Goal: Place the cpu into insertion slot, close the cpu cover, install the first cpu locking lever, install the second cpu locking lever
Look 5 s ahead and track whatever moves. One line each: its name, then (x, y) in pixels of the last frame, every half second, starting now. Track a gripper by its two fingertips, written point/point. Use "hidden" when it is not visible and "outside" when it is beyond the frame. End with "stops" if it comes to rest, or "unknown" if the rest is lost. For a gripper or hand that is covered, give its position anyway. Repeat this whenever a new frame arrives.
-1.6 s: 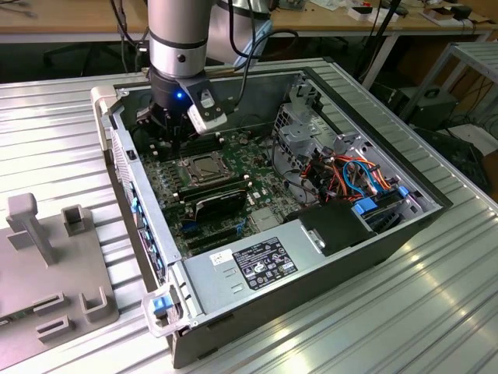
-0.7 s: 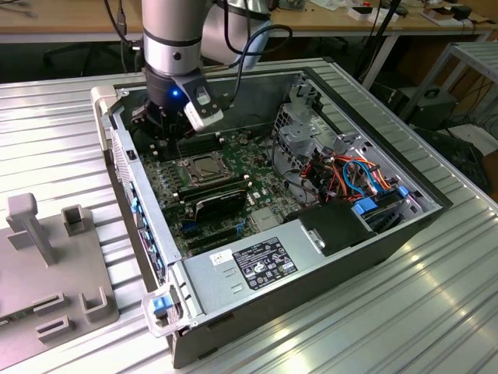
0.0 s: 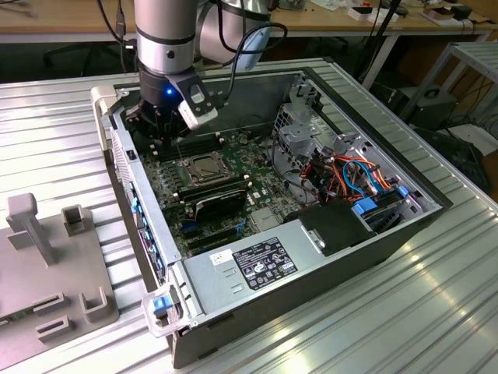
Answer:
metal cpu locking lever: (180, 153) (180, 153) (180, 153) (180, 153) (180, 153) (180, 153) (180, 153) (181, 152) (184, 150) (188, 150) (192, 150)
gripper: (168, 149)/(168, 149) (166, 146)/(166, 146) (167, 145)/(167, 145) (168, 144)/(168, 144) (168, 141)/(167, 141) (167, 138)/(167, 138) (170, 138)/(169, 138) (173, 137)/(173, 137) (180, 135)/(180, 135) (187, 134)/(186, 134) (187, 134)/(187, 134)

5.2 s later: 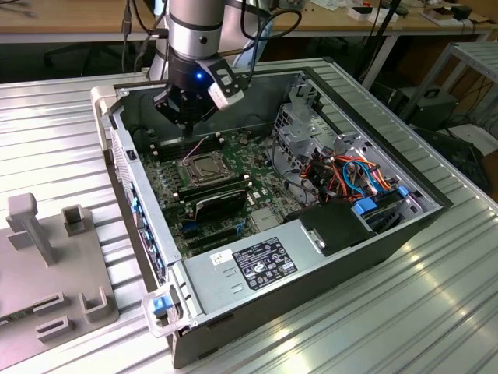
gripper: (189, 134)/(189, 134) (196, 134)/(196, 134) (198, 135)/(198, 135) (200, 137)/(200, 137) (204, 138)/(204, 138) (205, 139)/(205, 139) (207, 141)/(207, 141) (208, 143)/(207, 143) stops

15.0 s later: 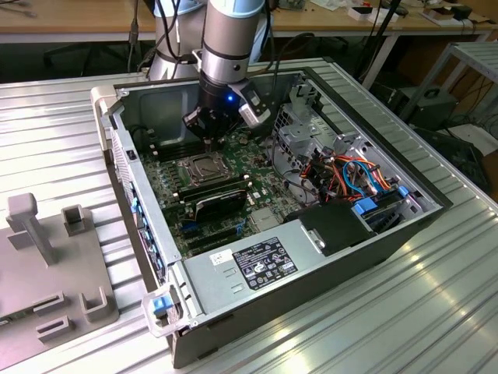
gripper: (212, 146)/(211, 146) (213, 148)/(212, 148) (214, 149)/(214, 149) (216, 150)/(215, 150) (217, 153)/(217, 153) (221, 159)/(220, 159) (221, 157)/(221, 157) (223, 159)/(223, 159) (225, 161)/(225, 161) (222, 162)/(222, 162) (219, 164)/(219, 164)

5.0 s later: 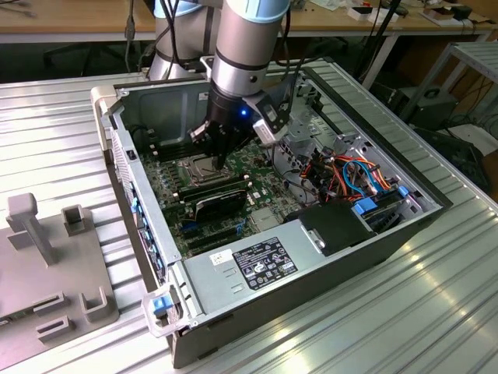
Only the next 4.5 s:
gripper: (219, 164)/(219, 164) (215, 166)/(214, 166) (210, 169)/(210, 169) (211, 167)/(211, 167) (213, 166)/(213, 166) (214, 166)/(213, 166) (214, 166)/(214, 166) (215, 166)/(215, 166) stops

